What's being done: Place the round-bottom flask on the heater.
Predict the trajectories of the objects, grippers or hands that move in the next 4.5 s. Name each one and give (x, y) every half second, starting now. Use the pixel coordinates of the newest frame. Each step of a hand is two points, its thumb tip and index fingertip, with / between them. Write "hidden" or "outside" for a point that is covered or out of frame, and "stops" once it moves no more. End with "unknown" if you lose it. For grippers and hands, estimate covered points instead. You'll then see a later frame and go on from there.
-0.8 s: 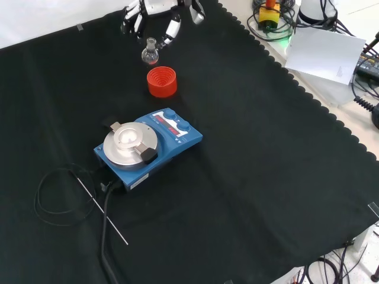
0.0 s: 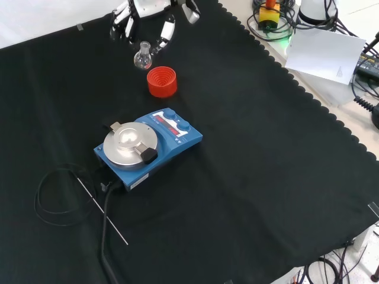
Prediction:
glass round-bottom flask: (143, 57) (124, 73) (105, 89) (113, 108) (121, 117) (122, 121) (124, 126) (125, 130) stops
five-fingered robot hand: (152, 53)/(136, 49) (133, 68)/(116, 65) (114, 83)/(96, 82) (121, 101)/(102, 101) (130, 111)/(111, 111) (131, 115)/(112, 116) (132, 119)/(113, 121) (134, 123)/(115, 125) (137, 120)/(110, 122) (139, 117)/(105, 120)

